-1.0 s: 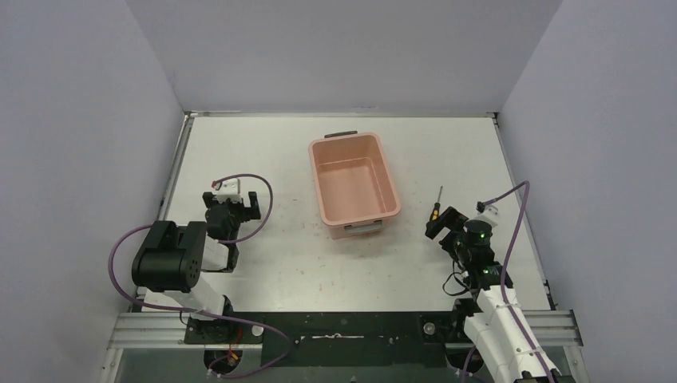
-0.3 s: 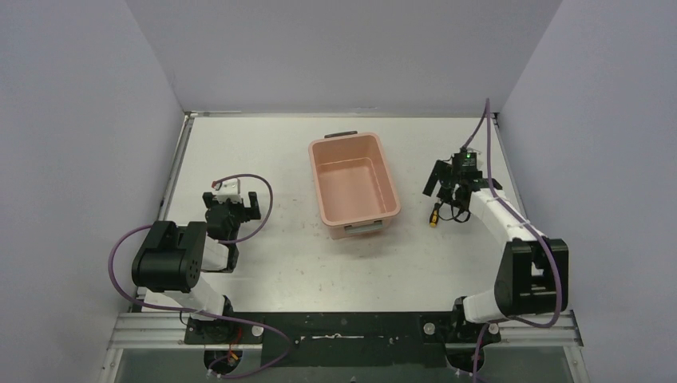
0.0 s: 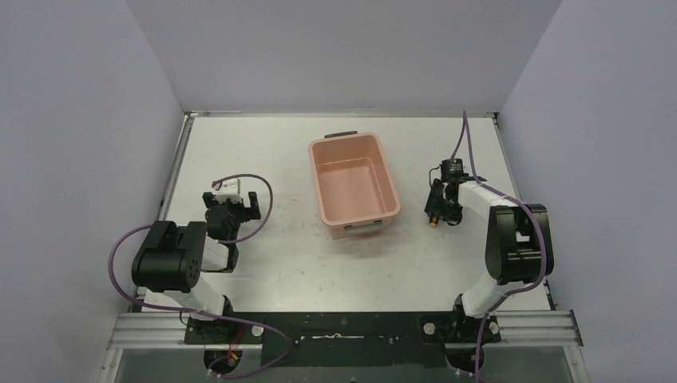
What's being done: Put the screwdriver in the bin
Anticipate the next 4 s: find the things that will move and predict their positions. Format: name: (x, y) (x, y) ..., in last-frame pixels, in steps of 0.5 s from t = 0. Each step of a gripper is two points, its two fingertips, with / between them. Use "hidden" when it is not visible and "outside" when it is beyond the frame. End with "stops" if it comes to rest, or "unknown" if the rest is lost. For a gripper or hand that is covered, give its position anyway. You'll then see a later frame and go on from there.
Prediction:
yellow and black screwdriver: (436, 207) (430, 193) (391, 143) (347, 175) (350, 200) stops
right gripper: (428, 212)/(444, 216) (425, 200)/(434, 202) (386, 151)/(396, 152) (342, 183)/(353, 182) (345, 210)/(357, 209) (334, 179)/(370, 178) (379, 154)/(422, 162) (418, 188)/(457, 198) (419, 208)/(456, 218)

